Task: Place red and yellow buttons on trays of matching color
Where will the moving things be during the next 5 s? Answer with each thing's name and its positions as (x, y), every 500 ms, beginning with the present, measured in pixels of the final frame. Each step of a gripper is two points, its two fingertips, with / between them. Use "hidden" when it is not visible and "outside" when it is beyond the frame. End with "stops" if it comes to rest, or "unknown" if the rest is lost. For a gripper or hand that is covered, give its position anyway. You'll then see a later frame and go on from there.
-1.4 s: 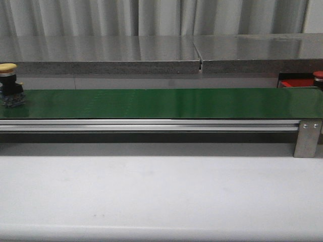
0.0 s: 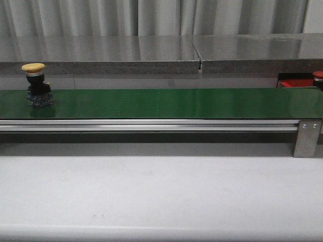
yellow push button: (37, 85) (48, 85) (59, 85) (69, 85) (80, 85) (90, 85) (101, 85) (112, 85) (122, 85) (132, 85) (143, 85)

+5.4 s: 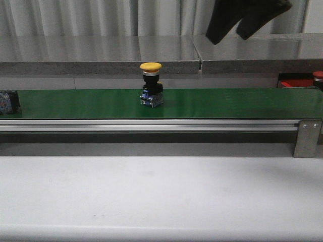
yellow push button: (151, 85) (162, 85) (173, 84) (185, 84) (262, 36) hidden hidden hidden hidden hidden hidden
red push button: (7, 102) (11, 102) (17, 102) (27, 102) (37, 102) (49, 102) (61, 102) (71, 102) (81, 102) (92, 102) (102, 102)
robot's right gripper: (215, 33)/(238, 33) (173, 61)/(195, 58) (170, 71)/(191, 68) (174, 70)/(188, 69) (218, 17)/(233, 18) outside outside outside outside outside outside

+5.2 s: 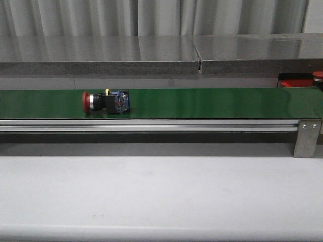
red push button: (106, 102) (119, 102) (132, 101) (144, 101) (156, 101) (168, 101) (179, 101) (188, 104) hidden hidden hidden
robot's right gripper: outside (267, 22)/(277, 11) (182, 68)/(186, 54) (157, 80)/(160, 68) (152, 81)/(156, 69) (160, 92)/(162, 80) (164, 107)/(166, 94) (174, 113)/(175, 106) outside outside outside

